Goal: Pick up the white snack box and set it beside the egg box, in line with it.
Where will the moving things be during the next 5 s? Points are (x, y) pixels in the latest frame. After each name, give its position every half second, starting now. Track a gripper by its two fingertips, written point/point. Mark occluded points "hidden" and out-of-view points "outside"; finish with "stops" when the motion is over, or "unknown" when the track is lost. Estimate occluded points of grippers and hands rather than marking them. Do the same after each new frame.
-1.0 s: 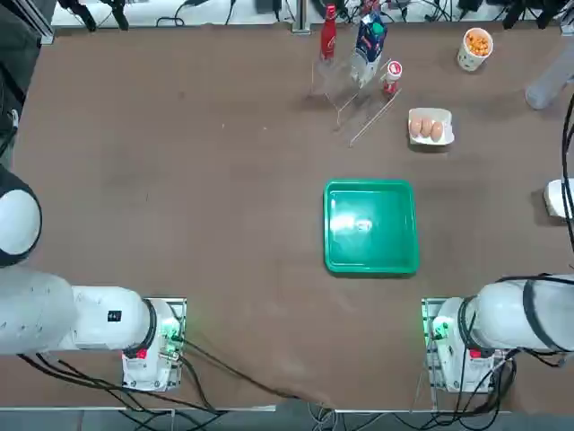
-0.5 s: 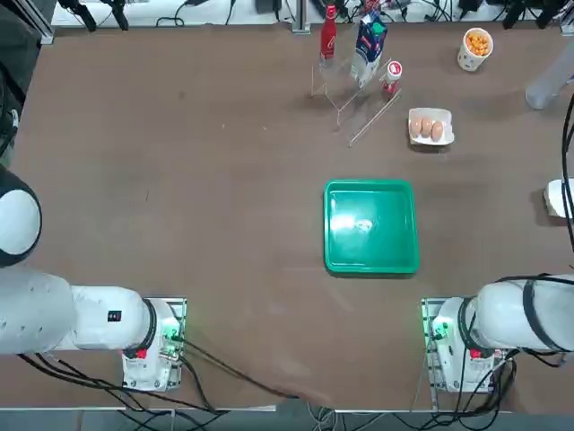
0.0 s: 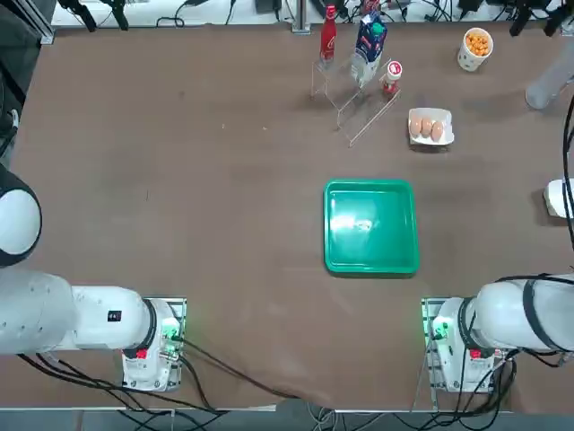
white snack box: (564, 198) (564, 198) (564, 198) (564, 198) (564, 198) (564, 198) (561, 190) (548, 156) (536, 122) (512, 107) (501, 118)
right gripper: (514, 35)/(549, 35) (552, 75)/(572, 76) (559, 119)/(572, 120) (540, 166)/(567, 168) (535, 194)/(563, 195) (539, 202)/(561, 204) (539, 192)/(547, 191) (529, 155)/(536, 155) (520, 117)/(525, 118) (495, 102)/(500, 103) (483, 114)/(488, 114)

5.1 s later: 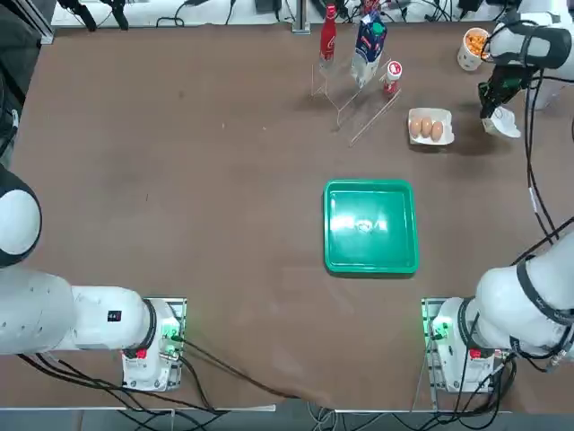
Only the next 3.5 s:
white snack box: (500, 121) (490, 127) stops
right gripper: (483, 117)/(487, 118) (472, 122)/(476, 123) (468, 127)/(473, 127) (466, 129)/(471, 129) (465, 128)/(472, 129) (466, 108)/(478, 110) (469, 69)/(490, 73) (471, 49)/(496, 54)

